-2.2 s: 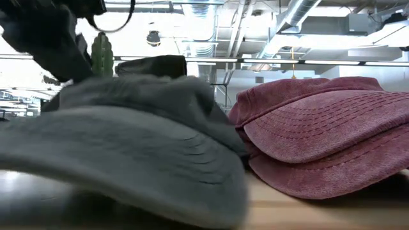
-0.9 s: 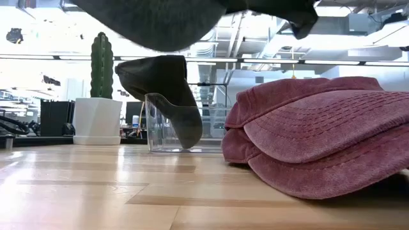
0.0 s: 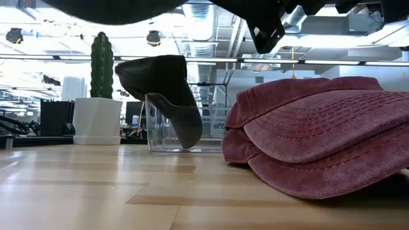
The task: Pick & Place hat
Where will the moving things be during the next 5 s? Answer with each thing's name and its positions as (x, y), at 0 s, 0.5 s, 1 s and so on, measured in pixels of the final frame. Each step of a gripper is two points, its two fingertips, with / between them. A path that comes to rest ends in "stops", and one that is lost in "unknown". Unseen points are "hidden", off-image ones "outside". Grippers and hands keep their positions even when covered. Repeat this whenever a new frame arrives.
grey baseball cap: (115, 6) (156, 3) hidden hidden hidden hidden hidden hidden hidden hidden hidden

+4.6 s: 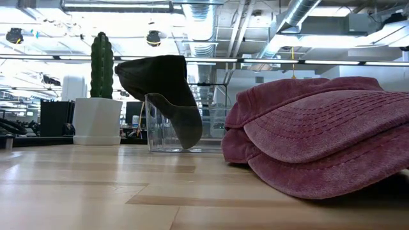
robot's right gripper: outside outside outside outside (252, 1)/(263, 0) (268, 5)/(276, 2) (251, 8)/(258, 8) (234, 1)/(242, 2) outside outside (267, 3)/(276, 2)

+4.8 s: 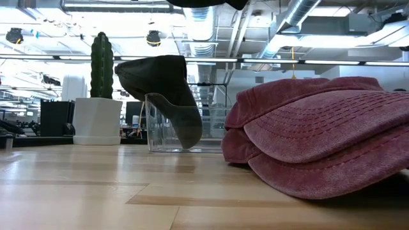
robot's right gripper: (264, 0)/outside (265, 14)/(273, 13) (266, 14)/(271, 16) outside outside outside outside outside outside outside outside

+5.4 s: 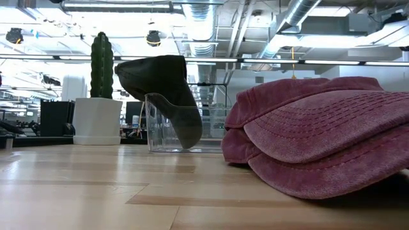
grey baseball cap: hidden hidden (220, 8) (234, 33) (242, 49) (236, 61) (224, 75) (206, 90) (196, 94) stops
robot's left gripper: outside outside (166, 1)/outside (166, 4)/outside (165, 20)/(166, 14) (148, 14)/(147, 9) (140, 27)/(139, 22) (140, 29)/(140, 24) (141, 30)/(141, 24) (148, 36)/(148, 31) (154, 46)/(154, 41)
robot's right gripper: outside outside outside (230, 6)/(230, 6) (238, 13)/(238, 13) (241, 17)/(241, 17) (218, 55)/(218, 55) (186, 59)/(186, 59) (171, 56)/(171, 56) (170, 55)/(170, 55) (173, 56)/(174, 56)

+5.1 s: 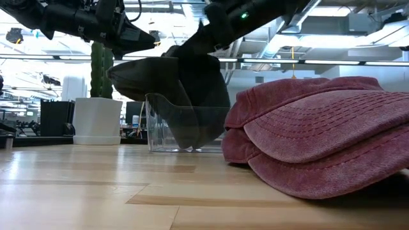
robot's left gripper: (154, 46)/(154, 41) (154, 45)/(154, 40) (152, 34)/(149, 28) (150, 14)/(145, 5) (155, 12)/(150, 2) stops
robot's right gripper: (178, 53)/(179, 53) (202, 16)/(202, 19) (273, 28)/(273, 31) (337, 78)/(336, 82) (334, 101)/(334, 105) (319, 98)/(319, 104) (325, 122)/(325, 125) (320, 121)/(320, 121) (315, 70)/(315, 71) (317, 88)/(319, 95) (317, 135)/(319, 133)

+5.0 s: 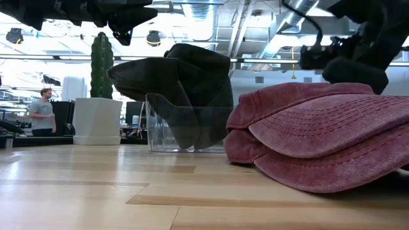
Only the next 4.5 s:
maroon baseball cap: (320, 118) (316, 93) (308, 51) (280, 42) (332, 33) hidden hidden (264, 4) (252, 5) (231, 4)
robot's left gripper: (155, 12)/(150, 2) (155, 12)/(150, 2) outside outside outside outside outside outside outside outside
robot's right gripper: (317, 135)/(319, 133) (308, 78)/(308, 78) outside outside outside outside outside outside outside outside

